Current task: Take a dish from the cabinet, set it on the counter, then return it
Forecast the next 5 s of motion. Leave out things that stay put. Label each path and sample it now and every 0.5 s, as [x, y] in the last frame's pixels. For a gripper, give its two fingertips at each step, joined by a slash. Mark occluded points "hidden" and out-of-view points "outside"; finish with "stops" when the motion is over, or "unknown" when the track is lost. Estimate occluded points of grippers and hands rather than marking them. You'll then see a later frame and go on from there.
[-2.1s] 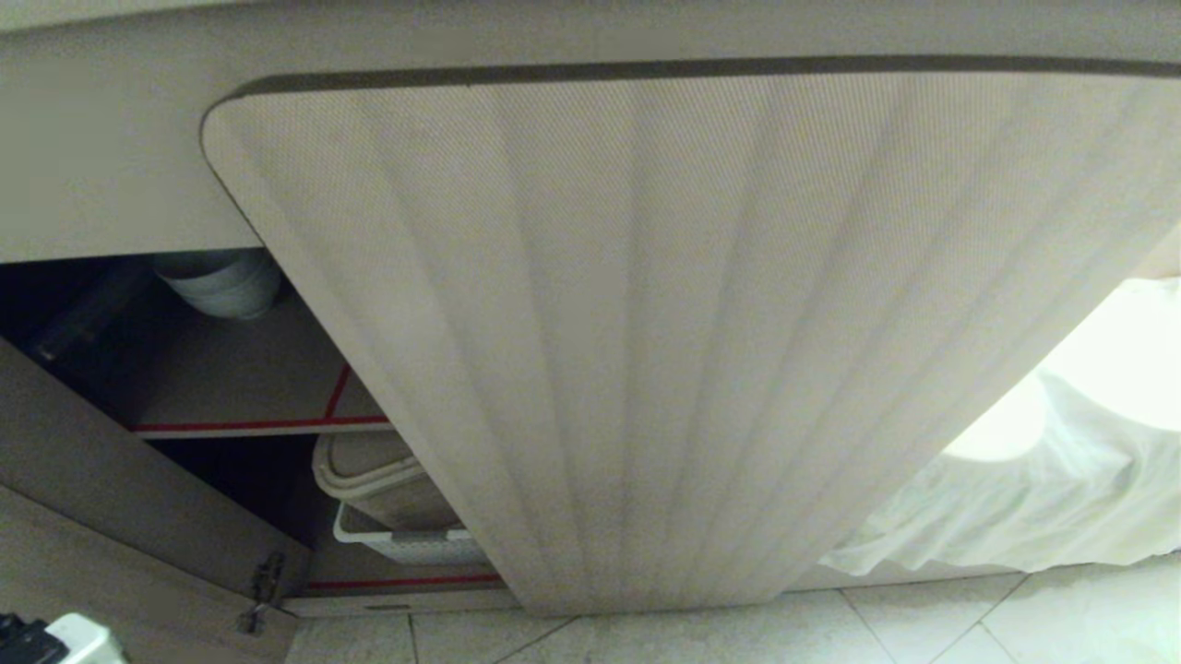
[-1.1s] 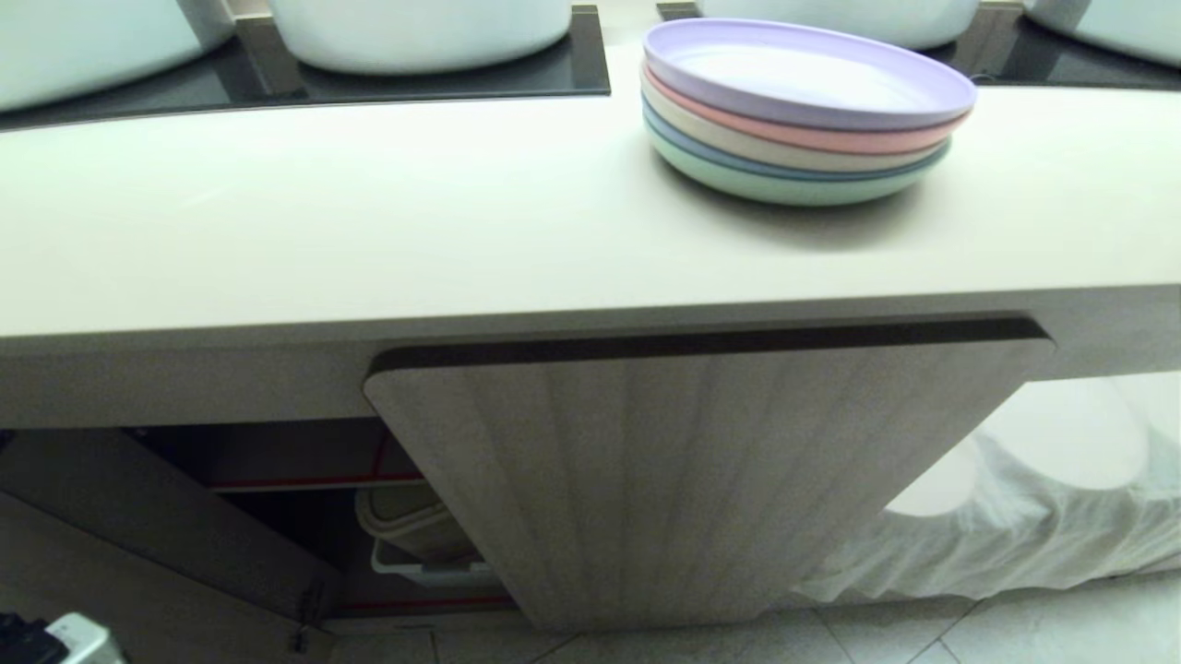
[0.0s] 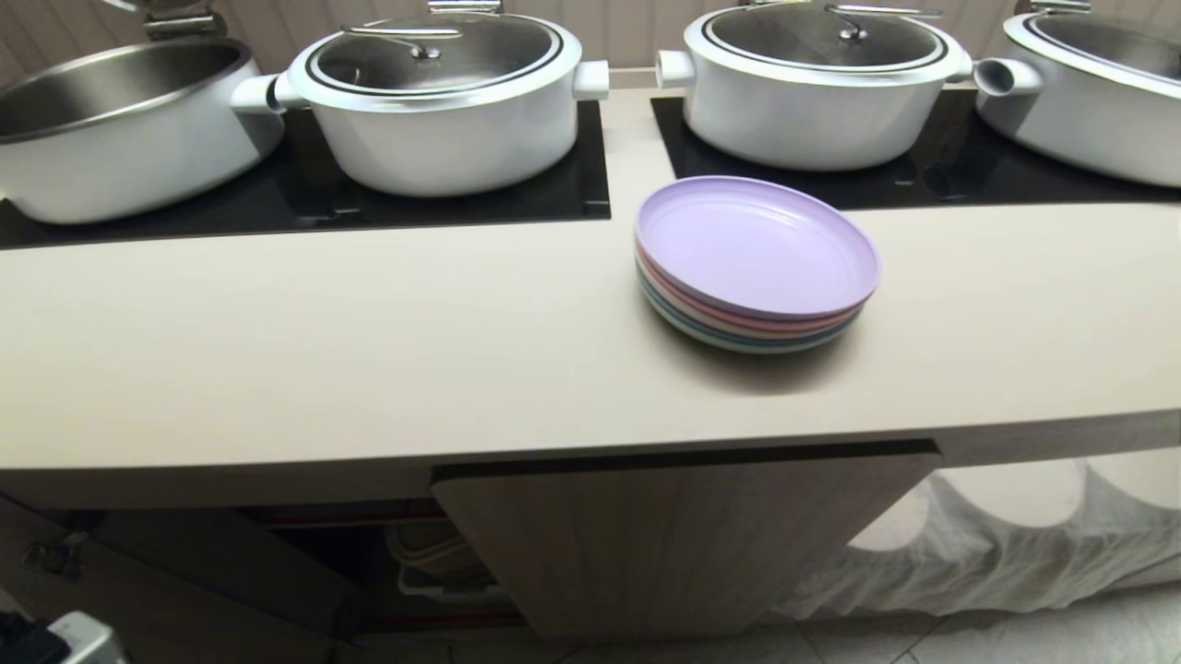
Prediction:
white bowl: hidden hidden hidden hidden hidden hidden hidden hidden [338, 592] [343, 512] [314, 429]
robot's left gripper: outside outside outside outside outside outside outside outside [269, 638]/[275, 637] [290, 543]/[296, 539] [268, 459]/[275, 455]

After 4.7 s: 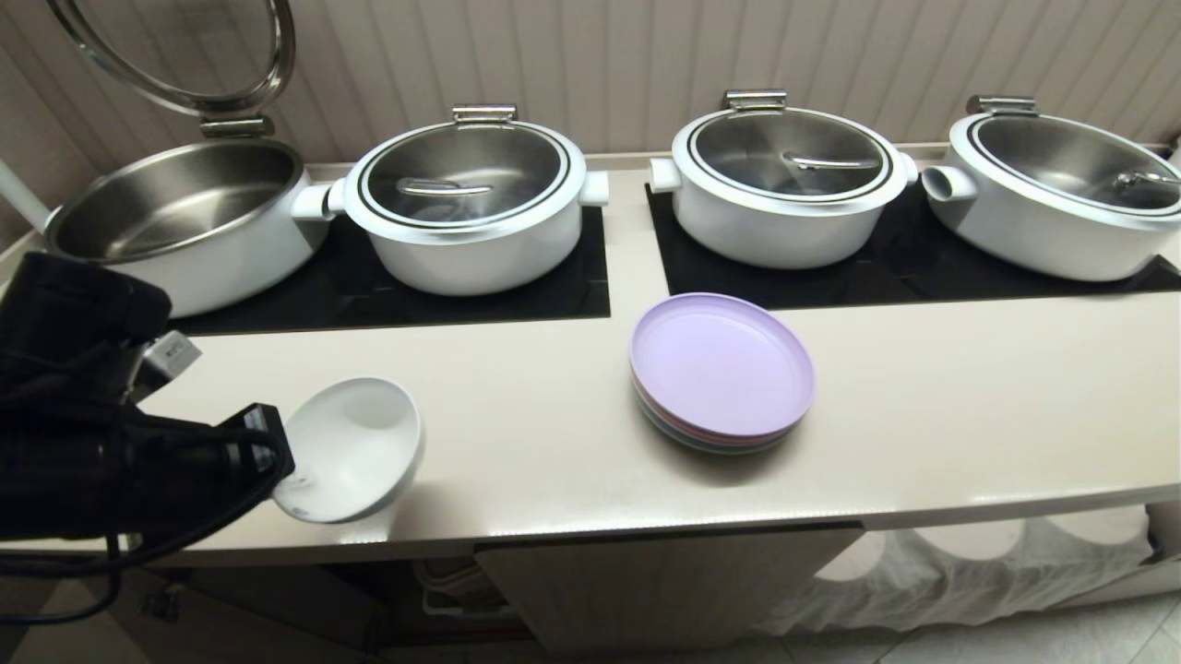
white bowl: [347, 450] [286, 411] [225, 372] [132, 335] [78, 367] [63, 377] [59, 373] [57, 371] [85, 402] stops
robot's left gripper: [291, 483]/[297, 479] [240, 447]/[246, 443] [166, 418]/[172, 413] [79, 391]/[82, 385] [9, 433]/[11, 426] [44, 434]/[45, 428] [34, 424]/[33, 419] [42, 419]/[40, 414] [65, 450]/[64, 445] [74, 451]/[73, 447] [81, 443]/[80, 439]

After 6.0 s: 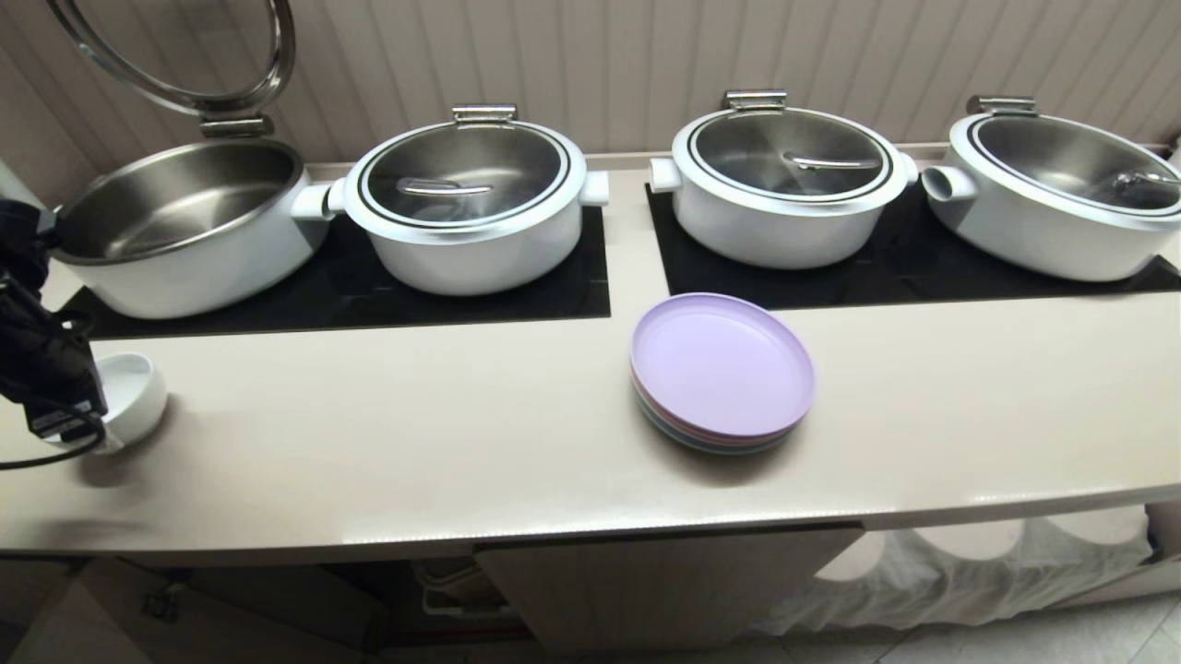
robot's left gripper: [84, 451]/[64, 385] [81, 453]/[61, 377] [92, 447]/[75, 366] [66, 425]/[69, 329] [15, 402]/[54, 295] outside/[83, 248] [36, 305]/[127, 254] [122, 274]/[126, 273] [152, 282]/[156, 281] [135, 381]/[140, 380] [92, 516]/[97, 515]

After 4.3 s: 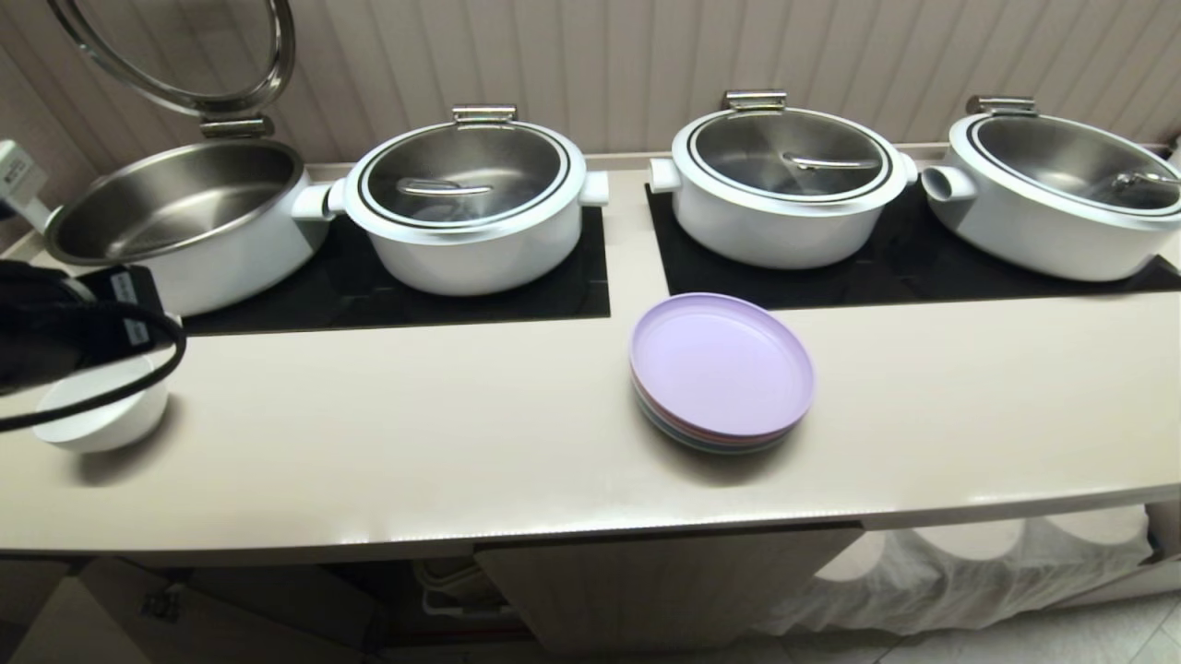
robot's left gripper: [146, 322]/[150, 321] [119, 448]/[124, 447] [65, 605]/[70, 604] outside outside stops

